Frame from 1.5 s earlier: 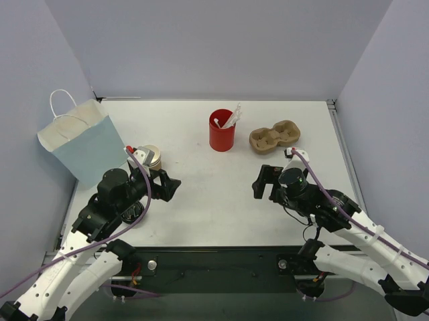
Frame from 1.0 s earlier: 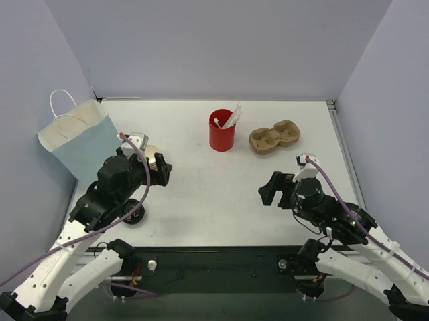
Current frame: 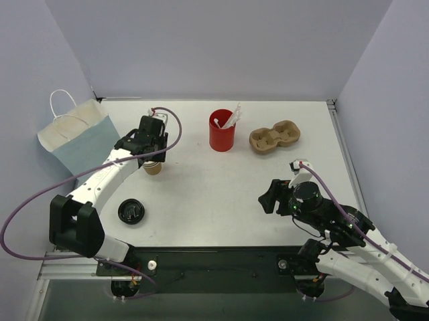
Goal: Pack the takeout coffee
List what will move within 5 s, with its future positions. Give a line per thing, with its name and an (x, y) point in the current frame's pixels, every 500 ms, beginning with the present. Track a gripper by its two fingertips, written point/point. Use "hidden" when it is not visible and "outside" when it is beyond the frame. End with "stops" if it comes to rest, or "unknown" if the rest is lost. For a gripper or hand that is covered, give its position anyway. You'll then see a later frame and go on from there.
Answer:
brown paper cup: (150, 159) (150, 159) (150, 160) (149, 160) (148, 161) (148, 160) (149, 159) (149, 159) (149, 157) (151, 154) (152, 150)

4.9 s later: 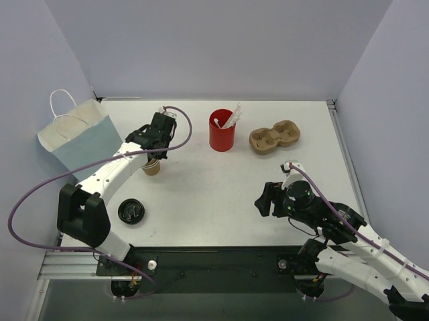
brown paper cup: (152, 150) hidden hidden (219, 189) stops
black plastic lid: (131, 211) (131, 211) (131, 211) hidden (131, 211) (131, 211) (131, 211) (131, 211) (130, 211) (132, 205) (154, 187)
robot's left gripper: (155, 153)/(155, 153) (162, 138)/(162, 138) (214, 171)/(214, 171) (228, 190)/(228, 191) (216, 179)/(227, 185) (141, 179)/(154, 179) (129, 196)/(141, 192) (134, 206)/(144, 201) (136, 206)/(141, 204) (135, 203)/(138, 201) (161, 183)/(164, 182)
robot's right gripper: (256, 202)/(271, 200) (257, 201)/(271, 199) (273, 200)/(287, 199) (278, 202)/(292, 201) (279, 202)/(293, 202) (279, 203)/(294, 202) (279, 203)/(293, 202) (278, 203)/(293, 202) (278, 203)/(293, 202) (278, 203)/(292, 202) (267, 200)/(280, 197)

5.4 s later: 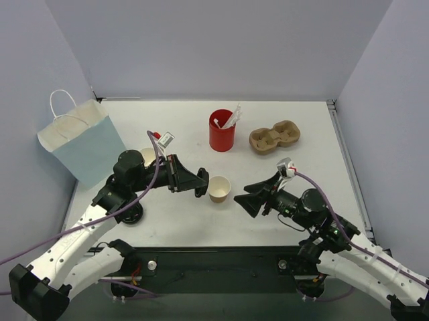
black plastic lid: (201, 183) (206, 180) (208, 181) (208, 183) (224, 174) (235, 174) (223, 185) (219, 189) (220, 189) (218, 184) (218, 186)
robot's left gripper: (205, 182)/(206, 182) (208, 175)/(208, 174) (208, 177)/(207, 176) (208, 179)/(207, 178) (209, 182)/(208, 175) (169, 164)/(187, 160) (129, 173)/(152, 170) (119, 174)/(142, 169) stops
robot's right gripper: (235, 196)/(243, 188) (214, 209)/(220, 193) (211, 200)/(218, 186) (208, 199)/(211, 191) (218, 188)/(218, 188) (238, 178)/(238, 178) (215, 189)/(216, 189) (210, 192)/(211, 192) (212, 192)/(213, 192) (211, 186)/(211, 186) (209, 189)/(210, 189)

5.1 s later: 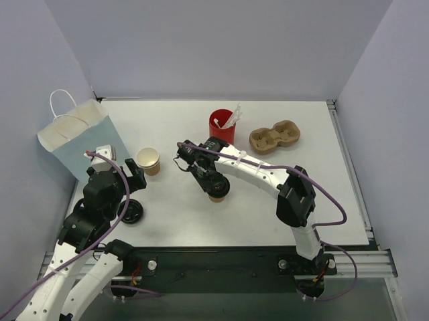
robot's left gripper: (118, 174)/(142, 169) (119, 174)/(142, 169) (162, 179)/(178, 180) (183, 185)/(196, 186) (187, 186)/(199, 186) (194, 184)/(204, 184) (196, 183)/(205, 183) (197, 183)/(205, 182) (195, 184)/(203, 182) (195, 182)/(205, 181) (201, 188)/(211, 187)
robot's right gripper: (209, 190)/(211, 189) (207, 183)/(215, 178) (224, 181)/(236, 177) (219, 180)/(230, 177) (220, 183)/(225, 181) (219, 182)/(224, 181) (219, 182)/(224, 181) (219, 182)/(224, 181) (219, 181)/(223, 180) (217, 183)/(222, 183) (218, 185)/(225, 186)

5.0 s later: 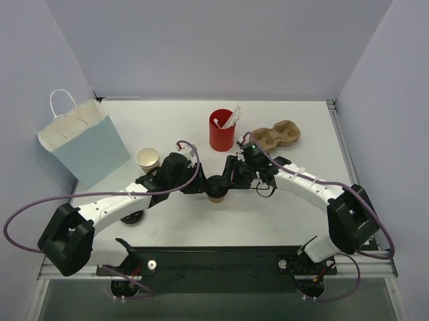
brown paper cup: (217, 189) (218, 189) (219, 188) (220, 187) (219, 186) (219, 186) (219, 186) (219, 186) (228, 185) (260, 183) (298, 183)
black plastic lid: (217, 186) (218, 185) (219, 184) (220, 183) (219, 182) (219, 182) (219, 182) (219, 182) (229, 181) (261, 179) (300, 179)
robot's left gripper: (201, 187)/(211, 187) (203, 184)/(212, 184) (206, 183)/(214, 184) (206, 183)/(214, 183) (204, 159)/(220, 162) (156, 179)/(179, 185) (147, 182)/(170, 188) stops
robot's right gripper: (219, 185)/(226, 187) (226, 183)/(234, 184) (227, 183)/(231, 183) (227, 182)/(231, 183) (230, 171)/(242, 172) (212, 178)/(233, 170) (208, 181)/(228, 172) (208, 184)/(225, 175) (213, 181)/(230, 175) (254, 175)/(271, 175) (294, 173)/(312, 180)

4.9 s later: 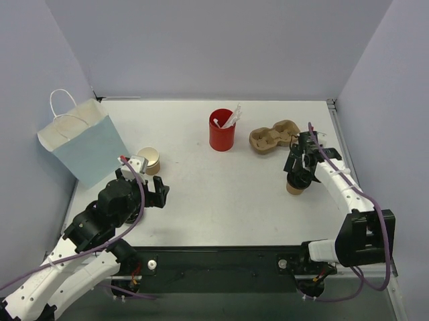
light blue paper bag: (84, 142) (84, 142) (84, 142) (84, 142) (87, 139) (105, 120) (121, 108) (165, 151) (186, 179) (190, 178) (200, 173)
robot's left gripper: (144, 182)/(168, 187) (144, 182)/(168, 187) (120, 160)/(148, 158) (93, 120)/(113, 110) (100, 116)/(113, 111) (100, 107)/(100, 107) (114, 76)/(114, 76) (161, 127)/(161, 127) (189, 158)/(189, 158) (206, 157)/(206, 157) (218, 155)/(218, 155)
robot's right gripper: (291, 173)/(309, 178) (293, 174)/(315, 182) (292, 169)/(317, 177) (269, 180)/(293, 181) (260, 186)/(285, 184) (256, 186)/(281, 183) (260, 183)/(284, 180) (269, 186)/(295, 185) (271, 187)/(297, 186) stops

